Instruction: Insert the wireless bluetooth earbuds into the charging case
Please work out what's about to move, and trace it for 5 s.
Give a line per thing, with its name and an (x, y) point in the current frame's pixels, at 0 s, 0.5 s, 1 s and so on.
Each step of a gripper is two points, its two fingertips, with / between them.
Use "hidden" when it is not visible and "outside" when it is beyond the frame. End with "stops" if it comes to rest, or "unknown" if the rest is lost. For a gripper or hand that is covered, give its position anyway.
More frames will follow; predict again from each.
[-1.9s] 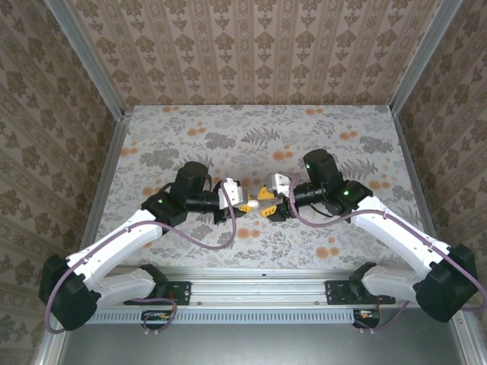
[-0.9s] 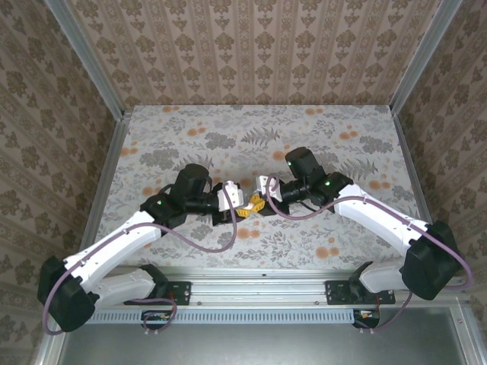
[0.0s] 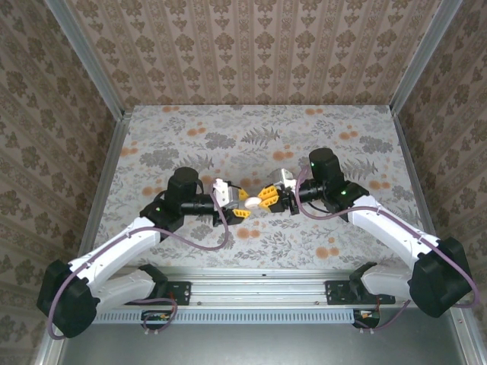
white earbud charging case: (253, 202) (254, 201) (247, 202) (239, 206) (238, 207) (241, 205) (245, 203) (247, 202) (250, 202) stops
robot's left gripper: (249, 199)/(250, 213) (251, 201)/(251, 206) (242, 201)/(243, 206) (234, 205)/(235, 209) (233, 206)/(234, 210) (239, 204)/(239, 208) (243, 203)/(243, 207) (245, 194)/(247, 209) stops
robot's right gripper: (259, 204)/(259, 200) (260, 204)/(259, 199) (265, 205)/(265, 193) (266, 208)/(266, 196) (266, 206)/(267, 195) (257, 207)/(258, 193) (248, 207)/(248, 197) (250, 205)/(250, 201) (254, 204)/(254, 199) (255, 203)/(254, 199) (258, 202)/(258, 198)

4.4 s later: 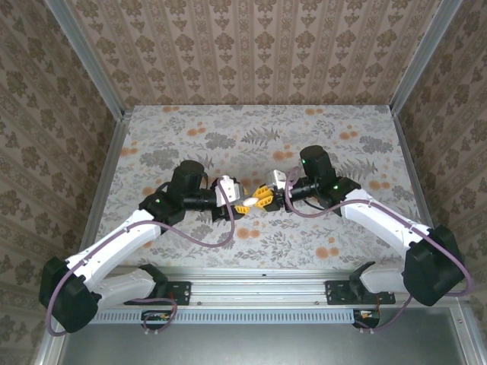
white earbud charging case: (250, 202) (253, 201) (253, 201) (253, 202) (252, 204) (252, 204) (253, 202) (253, 201) (246, 193) (231, 181) (215, 172)
robot's left gripper: (247, 194)/(249, 209) (248, 195)/(250, 208) (249, 198)/(251, 209) (251, 198)/(252, 212) (252, 201)/(253, 213) (253, 206)/(253, 211) (252, 203)/(252, 208) (253, 204)/(253, 209) (246, 200)/(247, 205) (229, 185)/(232, 189) (213, 175)/(216, 178)
robot's right gripper: (255, 203)/(254, 199) (258, 203)/(257, 199) (258, 202)/(257, 198) (258, 206)/(258, 202) (256, 207)/(256, 203) (256, 207)/(255, 203) (256, 204)/(255, 193) (259, 190)/(260, 179) (266, 190)/(269, 178) (269, 189)/(274, 179) (263, 195)/(269, 186)

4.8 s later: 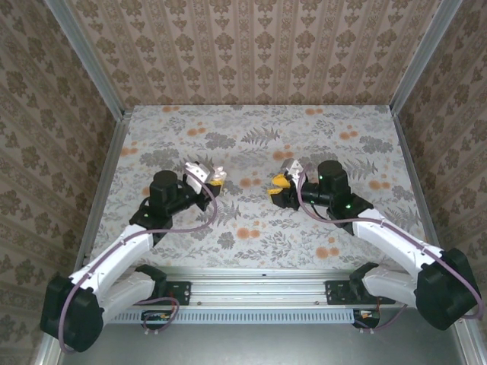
white earbud charging case: (219, 174) (209, 168) (198, 163) (187, 159) (174, 156) (162, 158) (157, 160) (155, 160) (151, 160) stops
robot's left gripper: (218, 178)/(221, 181) (206, 173)/(209, 175) (195, 169)/(199, 171) (188, 162)/(191, 163) (176, 163)/(179, 163) (166, 166)/(169, 166) (158, 166)/(161, 166) (158, 166)/(161, 165) (151, 166)/(155, 164) (151, 164)/(154, 163) (150, 162)/(153, 161)
robot's right gripper: (267, 191)/(272, 182) (258, 193)/(264, 184) (251, 189)/(258, 182) (242, 189)/(250, 184) (230, 193)/(240, 189) (204, 199)/(214, 193) (187, 211)/(194, 200) (179, 209)/(183, 196) (178, 211)/(182, 199) (174, 210)/(179, 199) (174, 209)/(178, 201)

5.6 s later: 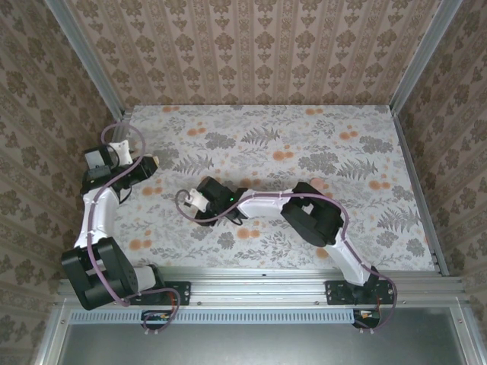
white earbud charging case: (153, 159) (155, 161) (153, 162) (150, 163) (150, 163) (151, 163) (151, 163) (152, 164) (152, 165) (161, 167) (175, 169)
robot's right gripper: (197, 218)/(200, 212) (204, 222)/(210, 212) (181, 212)/(187, 199) (173, 210)/(178, 199) (176, 208)/(179, 203) (200, 220)/(203, 215) (193, 220)/(197, 208) (179, 214)/(182, 203) (175, 210)/(178, 202) (176, 207)/(178, 202) (199, 213)/(201, 209)

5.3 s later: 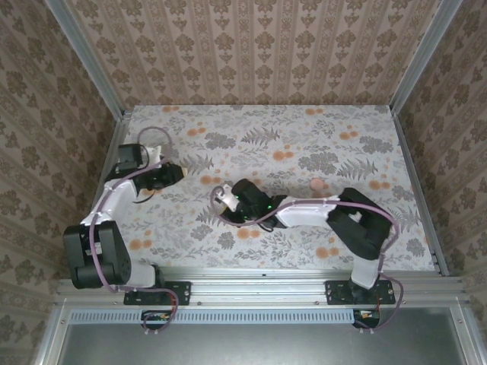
white earbud charging case: (183, 171) (209, 179) (210, 179) (208, 178) (216, 188) (225, 200) (223, 198) (221, 196) (221, 195) (222, 195) (227, 198)
robot's left gripper: (181, 175)/(184, 174) (207, 181)/(209, 181) (208, 182)/(211, 181) (207, 184)/(210, 183) (211, 192)/(214, 192) (224, 205)/(227, 207) (220, 200)/(223, 202) (219, 200)/(222, 203) (219, 200)/(222, 203) (221, 200)/(224, 203) (231, 207)/(234, 210)
robot's right gripper: (222, 213)/(225, 209) (264, 215)/(268, 212) (276, 224)/(281, 222) (274, 225)/(285, 221) (273, 210)/(286, 208) (275, 218)/(286, 216) (277, 226)/(287, 224) (276, 229)/(284, 228) (279, 228)/(284, 228) (278, 221)/(282, 221) (270, 206)/(274, 205)

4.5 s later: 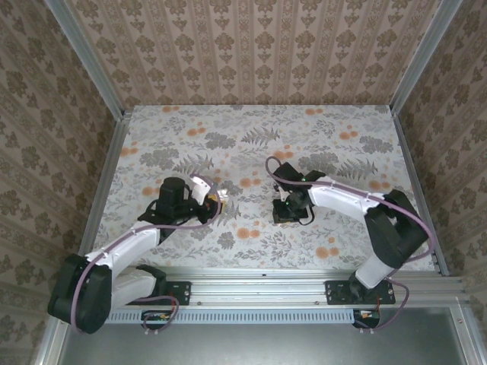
white earbud charging case: (222, 195) (227, 198) (232, 201) (236, 203) (235, 204) (235, 203) (234, 202) (234, 201) (233, 200) (232, 198) (212, 189)
white wireless earbud: hidden hidden hidden hidden hidden hidden hidden hidden hidden (231, 199) (211, 191)
robot's left gripper: (221, 200)/(224, 203) (232, 207)/(234, 210) (237, 210)/(239, 213) (237, 209)/(239, 212) (238, 209)/(239, 213) (237, 208)/(239, 212) (237, 207)/(238, 210) (236, 206)/(238, 210) (236, 205)/(238, 209) (234, 203)/(236, 207) (215, 192)/(217, 194)
robot's right gripper: (278, 221)/(282, 221) (270, 206)/(274, 205) (253, 204)/(256, 202) (239, 205)/(242, 202) (236, 203)/(239, 200) (236, 202)/(238, 199) (235, 202)/(238, 199) (233, 206)/(239, 200) (236, 197)/(244, 190) (244, 201)/(252, 195) (238, 193)/(246, 189)

